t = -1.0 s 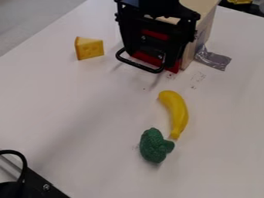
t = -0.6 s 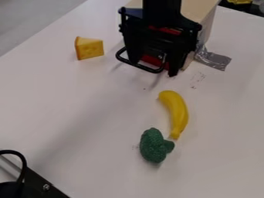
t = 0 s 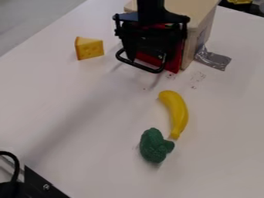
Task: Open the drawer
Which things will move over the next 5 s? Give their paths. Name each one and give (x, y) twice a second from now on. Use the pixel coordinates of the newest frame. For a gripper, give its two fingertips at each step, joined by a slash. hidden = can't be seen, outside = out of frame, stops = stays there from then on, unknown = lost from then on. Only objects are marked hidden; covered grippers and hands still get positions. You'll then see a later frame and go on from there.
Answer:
red-fronted wooden drawer with black handle: (162, 39) (162, 39) (162, 39) (163, 38) (163, 37) (163, 37) (160, 42) (156, 47) (154, 50) (153, 51) (152, 52)
black robot gripper: (132, 61)/(166, 66) (125, 62)/(160, 61) (126, 74)/(157, 72) (126, 72)/(151, 68) (126, 69)/(146, 64) (125, 69)/(141, 62) (120, 77)/(137, 71) (116, 86)/(133, 79) (114, 90)/(131, 83) (112, 92)/(129, 85) (110, 93)/(128, 86)

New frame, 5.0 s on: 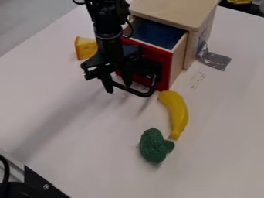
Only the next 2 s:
red-fronted wooden drawer with black handle: (152, 52) (149, 55) (145, 59) stops
black robot gripper: (110, 93)/(128, 86) (105, 97)/(123, 91) (99, 105)/(125, 100) (106, 89)/(143, 91) (130, 58)/(167, 68)

